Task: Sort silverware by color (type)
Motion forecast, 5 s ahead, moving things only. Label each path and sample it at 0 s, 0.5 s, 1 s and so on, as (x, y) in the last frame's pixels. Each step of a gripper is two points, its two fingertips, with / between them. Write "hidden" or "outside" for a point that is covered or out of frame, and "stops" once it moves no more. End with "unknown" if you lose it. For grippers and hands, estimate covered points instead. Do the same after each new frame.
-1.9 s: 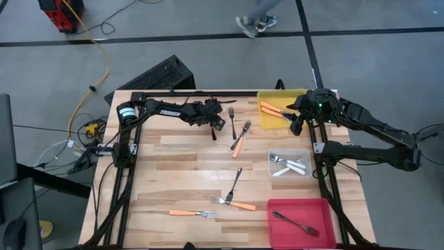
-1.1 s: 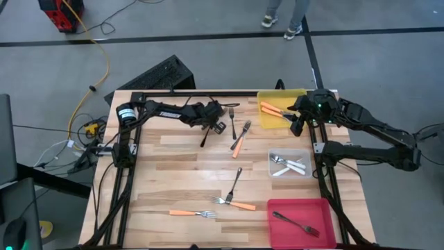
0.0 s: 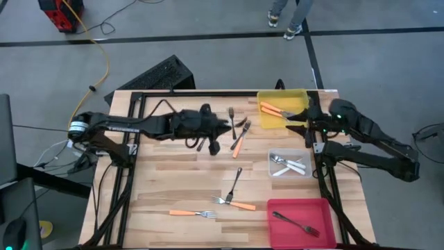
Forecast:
dark metal fork: (232, 128) (228, 141) (203, 137) (196, 133) (203, 140) (210, 147) (216, 153) (218, 156) (220, 158) stops
robot's left gripper: (230, 127)/(230, 127) (229, 143)/(229, 143) (203, 137)/(203, 137) (197, 131)/(197, 131) (203, 131)/(203, 131) (210, 146)/(210, 146) (218, 155)/(218, 155) (220, 159)/(220, 159) (220, 160)/(220, 160) (221, 159)/(221, 159) (222, 159)/(217, 167)
robot's right gripper: (285, 127)/(286, 119) (289, 134)/(289, 126) (289, 132)/(289, 125) (283, 125)/(284, 119) (266, 127)/(267, 119) (250, 144)/(249, 134) (237, 149)/(236, 136) (225, 159)/(222, 145) (221, 167)/(218, 153) (217, 161)/(217, 160) (220, 160)/(220, 160)

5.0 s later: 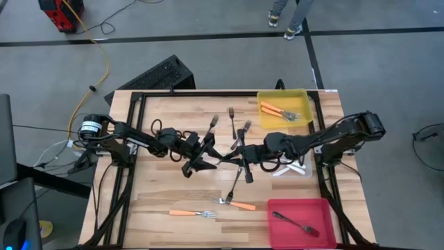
dark metal fork: (223, 159) (256, 177) (279, 196) hidden hidden hidden hidden hidden hidden hidden hidden
robot's left gripper: (222, 159)/(217, 167) (224, 158)/(218, 168) (224, 158)/(218, 167) (225, 157)/(219, 166) (226, 153)/(222, 162) stops
robot's right gripper: (220, 160)/(220, 160) (249, 171)/(249, 171) (271, 191)/(271, 191) (285, 210)/(285, 210) (288, 217)/(288, 216) (288, 217)/(288, 217) stops

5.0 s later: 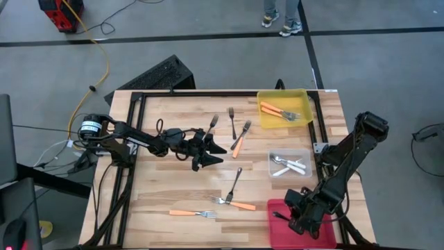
robot's left gripper: (227, 152)/(224, 160) (227, 152)/(224, 160) (227, 150)/(224, 158) (227, 150)/(224, 158) (227, 150)/(225, 158) (227, 150)/(225, 157) (227, 150)/(225, 157) (223, 144)/(225, 152) (214, 138)/(220, 146) (211, 134)/(218, 142) (209, 128)/(216, 136)
robot's right gripper: (291, 218)/(292, 217) (288, 218)/(288, 218) (289, 215)/(290, 214) (289, 218)/(289, 218) (291, 215)/(292, 215) (290, 219)/(290, 218) (290, 223)/(290, 217) (290, 226)/(290, 218) (282, 214)/(282, 206) (273, 206)/(274, 198) (269, 204)/(270, 196)

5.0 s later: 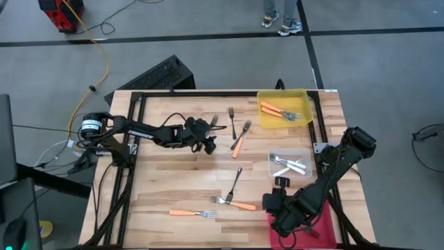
robot's left gripper: (209, 128)/(216, 136) (208, 126)/(215, 133) (202, 126)/(210, 133) (204, 129)/(211, 135) (204, 130)/(212, 136) (203, 128)/(211, 134) (204, 131)/(212, 138) (207, 134)/(209, 136) (210, 136)/(210, 136) (216, 136)/(216, 136) (212, 131)/(212, 131)
robot's right gripper: (269, 204)/(270, 196) (267, 203)/(268, 195) (264, 202)/(264, 194) (262, 202)/(263, 194) (262, 200)/(263, 193) (262, 200)/(263, 192) (262, 200)/(262, 193) (261, 201)/(262, 193) (260, 201)/(261, 193) (257, 196)/(258, 188) (261, 165)/(264, 157)

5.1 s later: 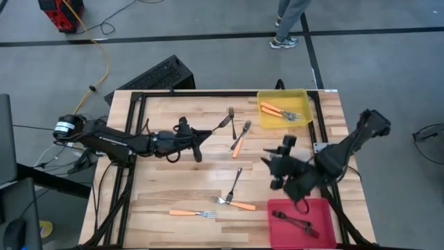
dark metal fork: (215, 129) (216, 134) (216, 139) (214, 138) (210, 135) (209, 133) (209, 134) (209, 134) (226, 149) (253, 174) (274, 191)
robot's left gripper: (211, 132)/(211, 132) (213, 138)/(213, 138) (213, 146)/(213, 146) (207, 136)/(207, 136) (206, 135)/(206, 135) (205, 135)/(205, 135) (204, 133)/(204, 133) (205, 136)/(207, 139) (204, 136)/(209, 147) stops
robot's right gripper: (262, 158)/(264, 150) (260, 148)/(260, 139) (252, 154)/(252, 146) (234, 146)/(239, 133) (212, 132)/(219, 119) (207, 131)/(213, 119) (213, 124)/(216, 120) (213, 125)/(213, 125) (223, 126)/(223, 126) (250, 161)/(250, 161) (272, 188)/(272, 188)

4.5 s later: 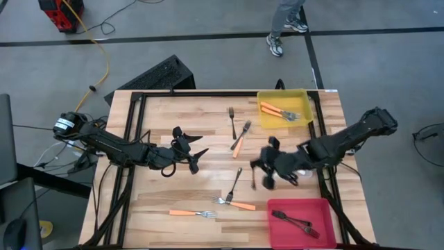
dark metal fork: (253, 174) (274, 191) (295, 207) hidden hidden hidden hidden hidden hidden hidden hidden
robot's left gripper: (203, 137)/(208, 148) (203, 137)/(208, 148) (203, 137)/(208, 148) (203, 137)/(208, 148) (203, 137)/(208, 148) (203, 137)/(208, 147) (203, 137)/(208, 147) (202, 137)/(208, 148) (202, 138)/(208, 148) (208, 148)/(211, 160) (212, 169)/(210, 182)
robot's right gripper: (250, 161)/(250, 161) (272, 188)/(272, 188) (287, 194)/(287, 193) (291, 209)/(291, 209) (292, 216)/(292, 215) (292, 217)/(292, 216) (290, 217)/(290, 216) (284, 216)/(284, 214) (286, 213)/(286, 212) (285, 216)/(285, 210) (284, 216)/(283, 207)

